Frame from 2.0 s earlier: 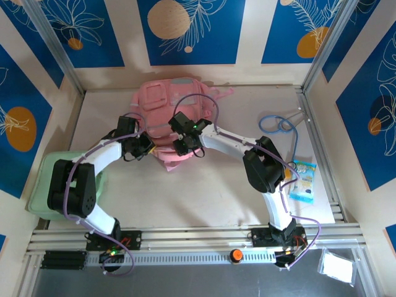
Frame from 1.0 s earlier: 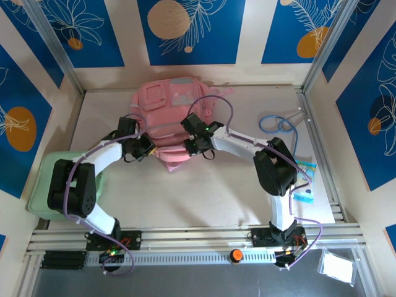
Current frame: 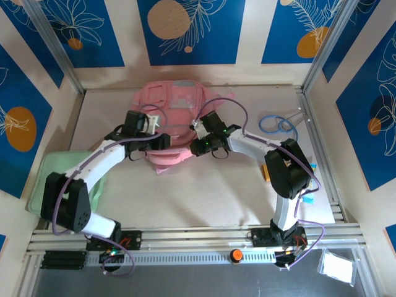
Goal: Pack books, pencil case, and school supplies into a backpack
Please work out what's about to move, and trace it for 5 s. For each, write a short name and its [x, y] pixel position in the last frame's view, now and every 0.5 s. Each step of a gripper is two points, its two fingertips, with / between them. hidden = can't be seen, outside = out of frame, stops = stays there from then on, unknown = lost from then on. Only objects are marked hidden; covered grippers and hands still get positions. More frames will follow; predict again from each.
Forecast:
pink backpack: [170, 122] [170, 124] [170, 125] [170, 125] [171, 125] [171, 126] [171, 125] [170, 128] [169, 134] stops
left gripper: [163, 150]/[165, 144] [175, 158]/[178, 153] [176, 158]/[178, 156] [175, 158]/[178, 156] [173, 155]/[176, 150] [173, 152]/[177, 145] [176, 148]/[180, 144] [175, 145]/[177, 144] [171, 147]/[173, 145] stops
right gripper: [191, 151]/[189, 148] [189, 152]/[187, 150] [192, 150]/[191, 147] [205, 138]/[203, 136] [208, 127]/[207, 124] [212, 126]/[212, 121] [216, 131]/[216, 124] [216, 127]/[211, 119] [211, 122]/[200, 114] [205, 127]/[192, 119] [205, 128]/[195, 122]

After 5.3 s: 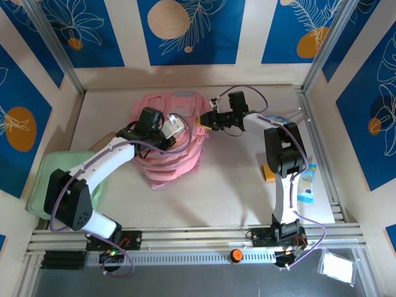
right gripper: [204, 129]/[197, 123] [198, 125]/[197, 121] [196, 125]/[195, 123] [196, 129]/[194, 125] [202, 129]/[200, 125] [201, 129]/[199, 125] [199, 129]/[197, 125] [197, 130]/[196, 125] [197, 132]/[196, 128] [197, 131]/[196, 129] [199, 137]/[197, 134]

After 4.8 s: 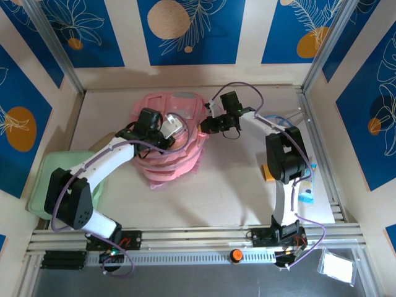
left gripper: [168, 147]/[170, 145] [170, 144]/[172, 142] [174, 140]/[176, 139] [175, 140]/[177, 137] [176, 139]/[177, 136] [176, 147]/[178, 139] [177, 155]/[179, 147] [175, 156]/[178, 148] [173, 156]/[175, 148] [170, 156]/[173, 149] [167, 157]/[168, 152]
right gripper: [199, 131]/[198, 128] [197, 148]/[195, 145] [188, 154]/[186, 152] [193, 146]/[188, 141] [197, 137]/[190, 130] [191, 136]/[187, 132] stops

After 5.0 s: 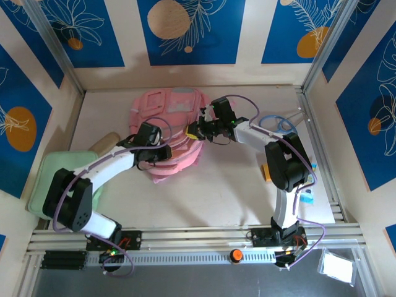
pink backpack: [170, 131] [170, 130] [172, 129] [177, 128] [180, 127] [180, 127] [181, 127] [181, 128] [184, 127] [187, 125] [190, 125]
left gripper: [166, 157]/[168, 152] [166, 156]/[167, 154] [166, 155]/[167, 153] [179, 154]/[180, 152] [188, 154]/[189, 151] [188, 154]/[189, 152] [188, 155]/[189, 153] [178, 160]/[179, 157] [169, 157]/[171, 155] [162, 147]/[164, 145] [152, 140]/[154, 137]
right gripper: [188, 136]/[186, 133] [190, 136]/[188, 133] [200, 131]/[198, 129] [205, 145]/[193, 132] [207, 142]/[200, 133] [208, 138]/[202, 131] [208, 134]/[204, 130] [207, 132]/[204, 129] [207, 129]/[204, 127] [208, 127]/[206, 124] [214, 127]/[211, 124]

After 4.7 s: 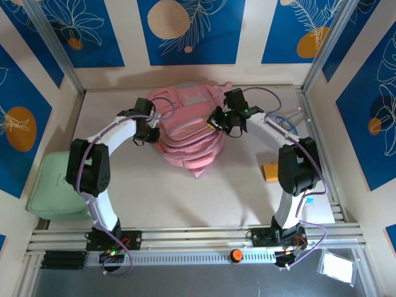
tan pencil case: hidden hidden [103, 147] [104, 147] [112, 151] [128, 168] [139, 176] [139, 176] [144, 168] [164, 141] [190, 132]
left gripper: [158, 143]/[160, 140] [139, 139]/[144, 135] [108, 139]/[123, 132] [98, 142]/[115, 135] [103, 147]/[121, 140] [118, 164]/[138, 159] [127, 181]/[148, 175] [130, 174]/[146, 170] [134, 165]/[147, 161] [155, 145]/[165, 135] [170, 144]/[179, 135]
right gripper: [209, 126]/[207, 123] [217, 128]/[211, 124] [223, 132]/[210, 122] [222, 134]/[208, 124] [221, 134]/[207, 124] [220, 136]/[206, 126] [219, 136]/[205, 126] [219, 136]/[205, 126] [213, 145]/[199, 136] [173, 158]/[170, 147] [194, 150]/[193, 140]

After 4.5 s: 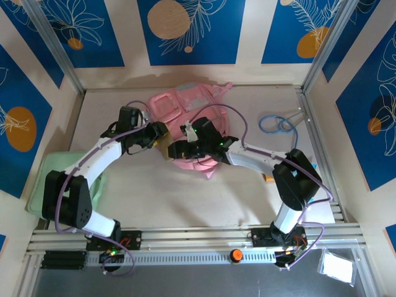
tan pencil case: [164, 141] [190, 132] [216, 123] [235, 118] [239, 120] [227, 125] [212, 131] hidden hidden hidden hidden
left gripper: [155, 145]/[165, 135] [170, 144]/[179, 135] [185, 143]/[193, 136] [194, 144]/[200, 139] [194, 140]/[196, 138] [193, 129]/[196, 127] [194, 119]/[196, 117] [192, 112]/[194, 110] [196, 116]/[201, 110] [172, 129]/[180, 120] [157, 138]/[165, 129]
right gripper: [173, 158]/[170, 147] [194, 150]/[193, 140] [215, 141]/[216, 133] [230, 136]/[233, 128] [234, 136]/[236, 129] [225, 138]/[223, 131] [212, 136]/[206, 129] [207, 126]/[202, 117] [223, 136]/[213, 125] [233, 141]/[222, 131] [232, 142]/[222, 133]

